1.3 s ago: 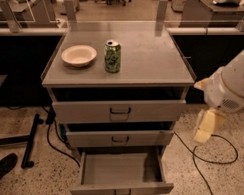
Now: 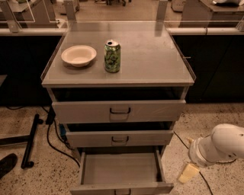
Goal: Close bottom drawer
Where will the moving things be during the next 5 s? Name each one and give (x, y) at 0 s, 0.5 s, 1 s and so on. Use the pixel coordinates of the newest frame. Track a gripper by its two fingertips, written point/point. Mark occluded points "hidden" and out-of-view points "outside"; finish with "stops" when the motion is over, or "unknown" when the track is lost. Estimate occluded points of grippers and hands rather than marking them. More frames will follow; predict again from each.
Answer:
white robot gripper with yellow fingers: (188, 139)/(180, 181) (180, 150)/(177, 191) (177, 154)/(175, 193) (174, 157)/(173, 193) (172, 163)/(170, 193) (169, 171)/(168, 193) (167, 180)/(166, 193) (165, 186)/(164, 193) (164, 190)/(164, 193) (161, 190)/(161, 193) (156, 186)/(157, 190)

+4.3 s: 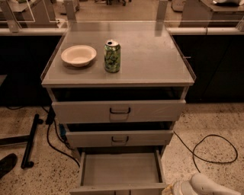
grey drawer with black handle: (122, 173) (121, 171) (121, 168) (121, 166) (121, 164) (121, 162) (121, 160) (121, 158) (120, 157) stops
white robot gripper with yellow fingers: (162, 191)/(162, 193) (158, 188)/(158, 191) (154, 184)/(154, 187) (153, 179)/(154, 182) (154, 174)/(154, 177) (155, 171)/(155, 174) (155, 168)/(155, 170) (154, 165)/(154, 167) (153, 162)/(153, 164) (153, 160)/(153, 162) (152, 160)/(152, 161)

